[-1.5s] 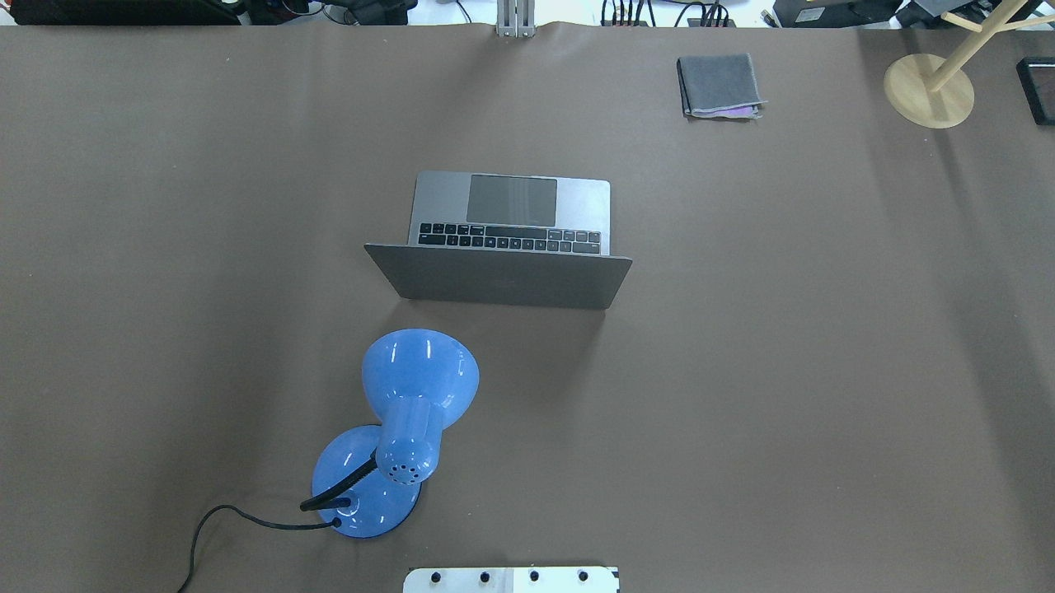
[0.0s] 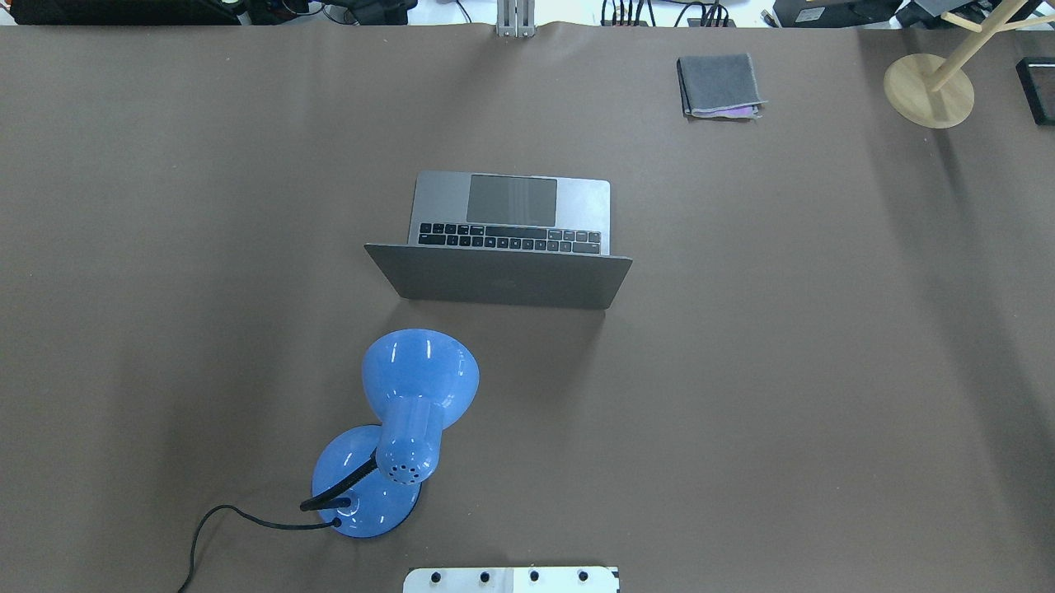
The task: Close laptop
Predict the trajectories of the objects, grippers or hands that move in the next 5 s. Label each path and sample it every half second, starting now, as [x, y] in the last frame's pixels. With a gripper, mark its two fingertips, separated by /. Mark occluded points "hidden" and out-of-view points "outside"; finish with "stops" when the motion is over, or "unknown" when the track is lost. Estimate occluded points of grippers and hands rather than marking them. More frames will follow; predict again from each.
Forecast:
robot's left gripper: outside outside [30, 211]/[65, 218] [175, 244]/[212, 247] [285, 299]/[302, 301] [326, 338]/[326, 338] [371, 329]/[371, 329] [391, 315]/[391, 315] [395, 300]/[395, 300] [399, 278]/[399, 278] [401, 252]/[401, 252]
robot's right gripper: outside [1026, 243]/outside [880, 263]/[923, 271] [803, 318]/[838, 331] [774, 374]/[776, 374] [686, 382]/[686, 382] [623, 360]/[623, 360] [605, 333]/[605, 333] [609, 296]/[609, 296] [608, 290]/[608, 290] [608, 272]/[608, 272]

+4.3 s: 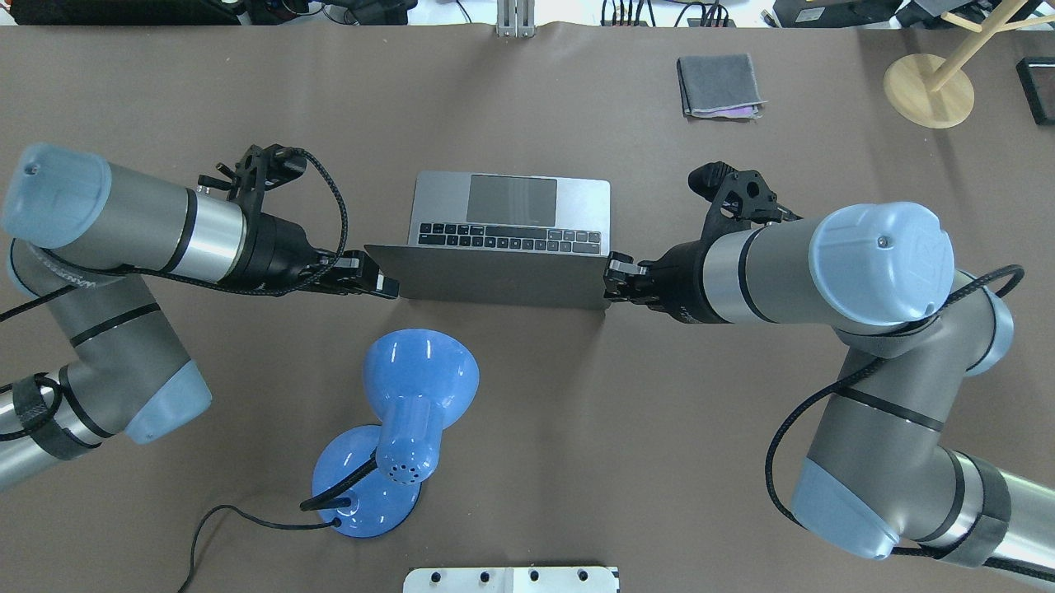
robot's left gripper: [396, 290]/[396, 290] [401, 264]/[401, 264] [403, 231]/[403, 231] [401, 206]/[401, 206] [402, 187]/[402, 187] [414, 179]/[414, 179] [415, 185]/[415, 185] [420, 178]/[420, 178] [382, 162]/[389, 162] [213, 144]/[260, 151] [54, 135]/[110, 157]
robot's right gripper: [609, 291]/[609, 291] [609, 283]/[609, 283] [609, 259]/[609, 259] [607, 226]/[607, 226] [602, 191]/[602, 191] [605, 187]/[605, 187] [605, 193]/[605, 193] [603, 184]/[603, 184] [648, 166]/[653, 168] [741, 152]/[784, 157] [902, 172]/[968, 165]

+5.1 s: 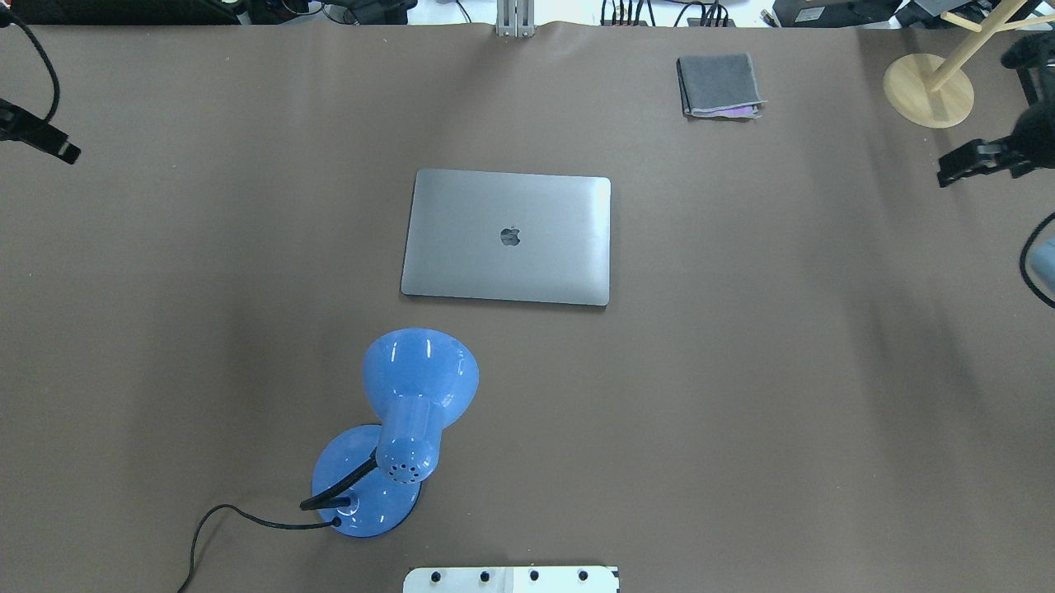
robot's left gripper: [18, 131]/[74, 156] outside outside outside outside outside outside outside stops
robot's right gripper: [941, 181]/[1008, 172] outside outside outside outside outside outside stops

